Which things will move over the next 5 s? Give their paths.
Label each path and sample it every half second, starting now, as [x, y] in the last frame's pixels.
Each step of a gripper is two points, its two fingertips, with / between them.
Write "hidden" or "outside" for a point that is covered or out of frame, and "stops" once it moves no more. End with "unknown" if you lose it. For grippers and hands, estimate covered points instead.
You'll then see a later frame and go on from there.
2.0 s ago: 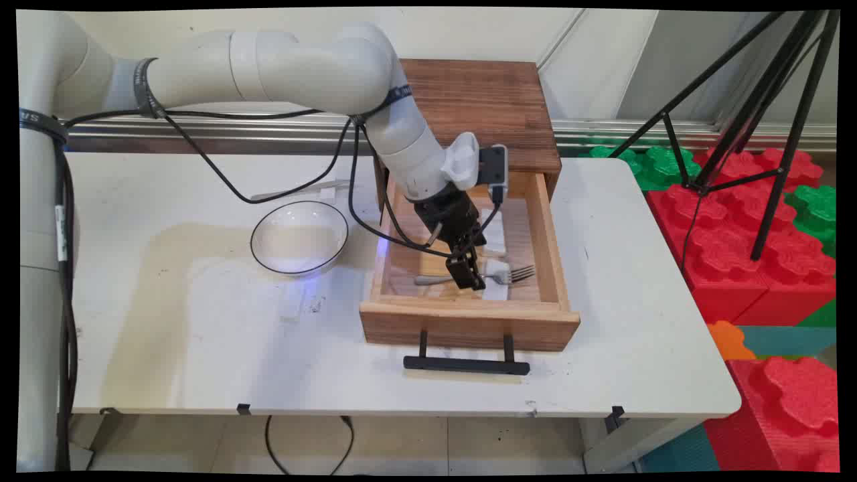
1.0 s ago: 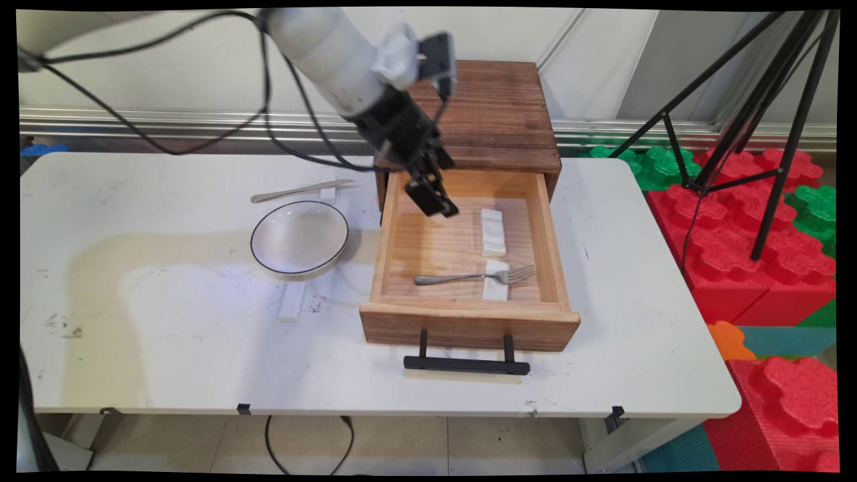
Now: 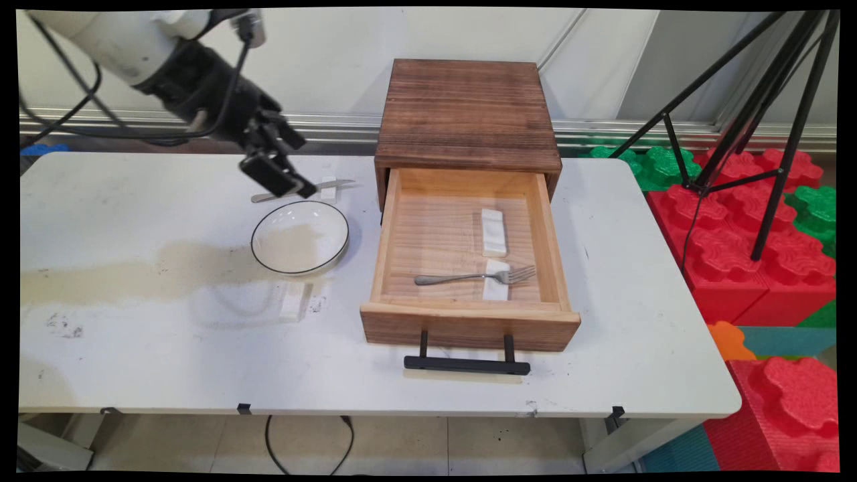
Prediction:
black robot gripper: [312, 194]/[301, 143] [274, 204]/[262, 153] [261, 198]/[248, 149] [266, 180]/[255, 135] [277, 168]/[269, 127] [288, 168]/[283, 130] [296, 178]/[293, 144] [300, 187]/[299, 155] [304, 195]/[304, 167] [308, 193]/[308, 184] [306, 187]/[306, 180]

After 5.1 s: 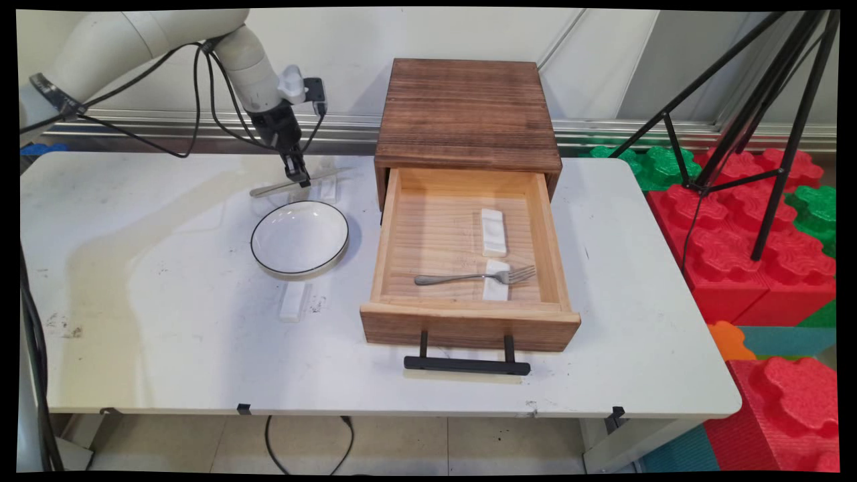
silver table knife: [301, 179] [296, 157] [300, 128] [321, 109] [362, 116] [408, 140] [448, 162] [472, 184] [475, 202] [474, 217] [472, 226]
black robot gripper: [305, 185]/[305, 178] [301, 161]/[300, 155] [305, 134]/[304, 126] [328, 116]/[327, 106] [366, 126]/[366, 115] [410, 149]/[412, 138] [449, 171]/[451, 160] [473, 192]/[474, 183] [479, 210]/[479, 201] [477, 225]/[477, 216] [476, 233]/[476, 225]

